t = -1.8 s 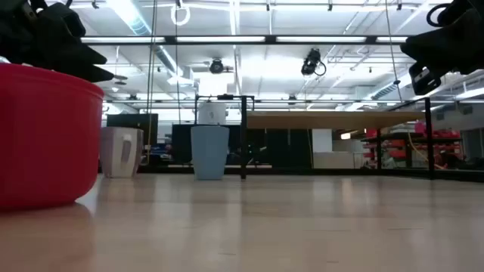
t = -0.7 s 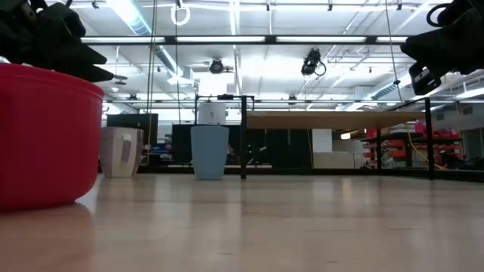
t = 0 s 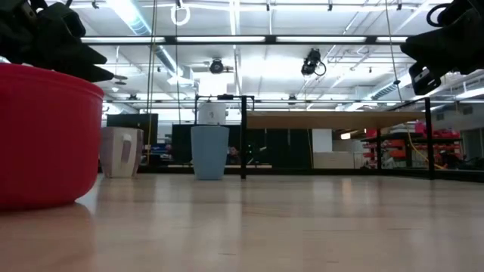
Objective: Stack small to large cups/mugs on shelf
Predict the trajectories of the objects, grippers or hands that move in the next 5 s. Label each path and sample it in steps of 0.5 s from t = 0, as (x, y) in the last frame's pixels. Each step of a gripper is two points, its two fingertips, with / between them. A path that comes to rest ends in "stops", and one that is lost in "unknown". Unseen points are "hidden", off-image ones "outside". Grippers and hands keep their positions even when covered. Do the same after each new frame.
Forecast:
robot's left gripper: (112, 76)/(105, 61) (121, 35)/(114, 14) outside outside outside (62, 8)/outside (17, 61)/(17, 45) (38, 81)/(42, 66) (46, 95)/(53, 84) (52, 96)/(59, 86) (68, 99)/(73, 89)
robot's right gripper: (405, 46)/(401, 51) (402, 4)/(398, 12) outside outside outside outside (355, 18)/(353, 25) (327, 23)/(327, 30) (334, 51)/(334, 57) (333, 47)/(333, 54) (289, 14)/(291, 23)

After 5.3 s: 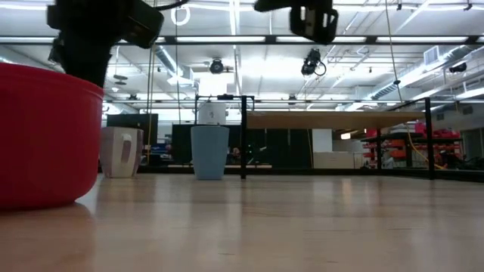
red mug: (36, 137) (36, 137) (36, 137) (36, 137) (36, 137) (36, 137) (38, 137) (47, 134) (54, 120) (62, 105) (101, 85)
robot's left gripper: (91, 105)/(97, 97) (124, 114)/(133, 108) (126, 115)/(136, 109) (104, 115)/(112, 112) (62, 107)/(67, 107) (19, 96)/(22, 97) outside outside (1, 62)/(9, 51) (13, 67)/(21, 58) (20, 70)/(27, 61)
robot's right gripper: outside/(261, 8) (188, 10)/(191, 24) (125, 39)/(132, 50) (122, 67)/(129, 76) (100, 42)/(107, 53) (94, 39)/(115, 66) (102, 61)/(121, 82) (101, 93)/(121, 112) (128, 117)/(145, 131) (128, 116)/(137, 123) (166, 101)/(167, 102)

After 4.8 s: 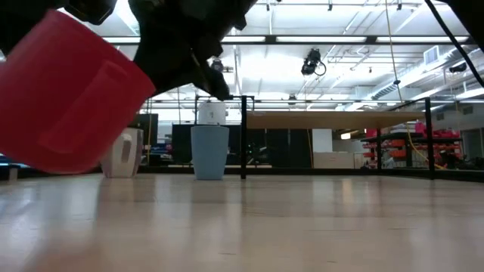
red mug: (67, 97) (152, 68) (237, 39) (279, 46) (283, 72) (273, 89) (278, 95) stops
robot's left gripper: (21, 69)/(28, 60) (33, 73)/(40, 66) (50, 74)/(56, 68) (68, 77)/(73, 72) (81, 80)/(87, 76) (86, 80)/(91, 76) (88, 79)/(93, 75) (88, 79)/(93, 75) (88, 79)/(93, 75) (91, 80)/(96, 76) (108, 81)/(113, 78)
robot's right gripper: (129, 96)/(130, 98) (244, 93)/(244, 94) (272, 43)/(272, 43) (298, 35)/(298, 35) (295, 70)/(295, 70) (282, 86)/(282, 87) (290, 90)/(290, 90) (288, 90)/(291, 91) (286, 87)/(291, 89) (292, 58)/(297, 60) outside

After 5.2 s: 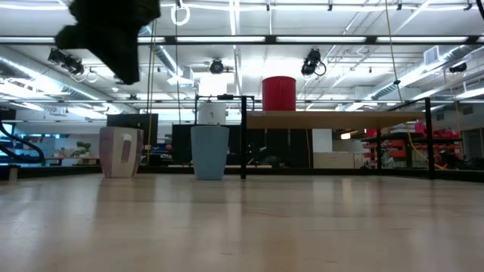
light blue cup: (209, 152) (209, 152) (210, 152) (211, 151) (218, 151) (225, 152) (225, 152) (226, 152) (237, 151) (251, 150) (263, 149)
robot's left gripper: (132, 84)/(137, 82) (176, 95)/(179, 94) (183, 104)/(186, 103) (190, 132)/(195, 130) (197, 126)/(203, 122) (211, 121)/(217, 118) (210, 129)/(216, 126) (213, 140)/(220, 137) (220, 138)/(226, 135) (230, 135)/(236, 131) (247, 127)/(255, 122)
robot's right gripper: outside (354, 38)/(356, 43) (307, 101)/(311, 107) (290, 112)/(294, 115) (290, 112)/(294, 116) (267, 117)/(272, 119) (266, 139)/(271, 142) (264, 135)/(269, 138) (267, 139)/(270, 141) (274, 143)/(276, 144) (300, 149)/(302, 151)

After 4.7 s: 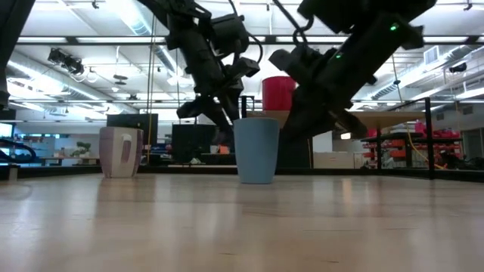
light blue cup: (256, 150) (268, 149) (280, 149) (287, 149) (287, 149) (287, 149) (287, 149) (287, 149) (287, 149) (292, 147) (328, 131)
robot's left gripper: (232, 134)/(239, 129) (247, 135)/(255, 130) (244, 133)/(251, 128) (235, 134)/(242, 128) (220, 136)/(226, 130) (219, 135)/(225, 130) (215, 135)/(221, 130) (215, 135)/(221, 130) (214, 134)/(221, 129) (210, 133)/(217, 127) (196, 131)/(203, 125)
robot's right gripper: (280, 144)/(283, 146) (316, 155)/(318, 157) (336, 59)/(338, 62) (324, 29)/(328, 36) (315, 79)/(323, 86) (296, 112)/(305, 117) (295, 119)/(304, 123) (297, 119)/(306, 124) (300, 124)/(308, 128) (298, 137)/(302, 139) (329, 127)/(330, 127)

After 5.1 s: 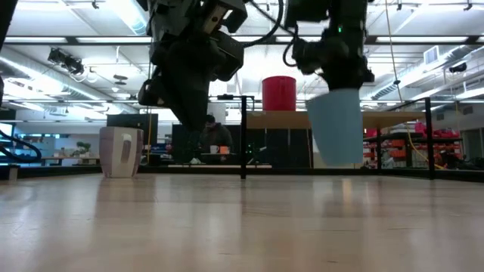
light blue cup: (337, 127) (330, 53) (327, 57) (333, 78) (324, 85) (320, 90) (320, 92) stops
robot's left gripper: (195, 130)/(201, 124) (201, 127)/(207, 121) (207, 126)/(214, 118) (215, 124)/(221, 118) (216, 125)/(222, 118) (216, 124)/(221, 119) (217, 124)/(221, 119) (217, 123)/(221, 119) (217, 123)/(220, 120) (219, 125)/(222, 122) (223, 128)/(226, 125)
robot's right gripper: (338, 118)/(338, 118) (332, 51)/(332, 51) (333, 52)/(334, 52) (338, 73)/(338, 73) (325, 80)/(325, 80) (326, 85)/(327, 85) (327, 90)/(328, 90) (326, 89)/(328, 90) (328, 84)/(333, 85) (340, 50)/(346, 52) outside

